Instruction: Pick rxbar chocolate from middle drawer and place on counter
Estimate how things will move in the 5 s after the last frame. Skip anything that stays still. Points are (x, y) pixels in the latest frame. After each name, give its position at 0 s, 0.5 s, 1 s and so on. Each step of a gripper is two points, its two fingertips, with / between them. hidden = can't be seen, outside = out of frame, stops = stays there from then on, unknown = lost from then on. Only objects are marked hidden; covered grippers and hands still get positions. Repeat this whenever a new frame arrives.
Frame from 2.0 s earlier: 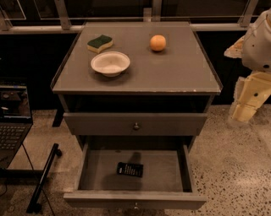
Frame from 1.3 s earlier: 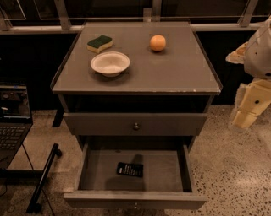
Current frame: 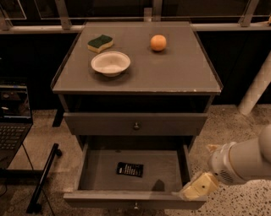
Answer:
robot gripper with tan fingers: (207, 147)/(175, 195) (207, 147)/(175, 195) (199, 160)/(172, 207) (189, 161)/(162, 205) (190, 158)/(162, 202) (186, 152)/(159, 197) (172, 137)/(151, 181) (165, 131)/(145, 174) (166, 134)/(146, 175) (167, 137)/(146, 177) (162, 140)/(143, 178)

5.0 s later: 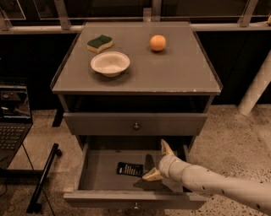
robot gripper with tan fingers: (162, 140)/(143, 178) (156, 141)/(139, 179) (153, 142)/(137, 180) (152, 143)/(136, 180) (150, 145)/(134, 181) (146, 146)/(130, 181) (143, 148)/(127, 182) (142, 151)/(127, 183) (142, 152)/(127, 184) (138, 154)/(126, 181) (132, 160)/(127, 174)

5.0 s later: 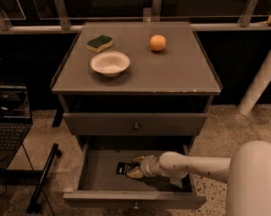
black rxbar chocolate bar: (130, 169) (130, 168) (128, 168) (129, 169) (133, 169) (138, 167) (141, 163) (145, 151) (149, 135) (147, 119) (147, 112)
robot gripper with tan fingers: (132, 160)/(127, 174) (132, 162)/(127, 173) (130, 162)/(126, 173) (131, 161)/(126, 173) (135, 161)/(131, 175) (139, 159)/(135, 173) (143, 154)/(139, 170) (147, 142)/(143, 160) (150, 124)/(147, 143) (149, 107)/(145, 127) (149, 100)/(146, 121)

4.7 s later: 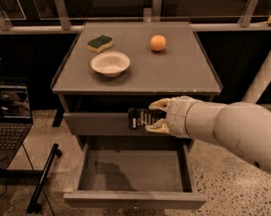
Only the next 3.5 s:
black rxbar chocolate bar: (147, 119) (147, 109) (153, 87) (163, 63) (169, 55) (170, 56) (171, 55) (173, 63)
robot gripper with tan fingers: (149, 107)/(146, 127) (148, 97)/(146, 118) (154, 74)/(153, 97) (163, 50)/(162, 72) (169, 43)/(167, 63) (172, 45)/(168, 63) (173, 45)/(169, 62) (174, 44)/(168, 65)

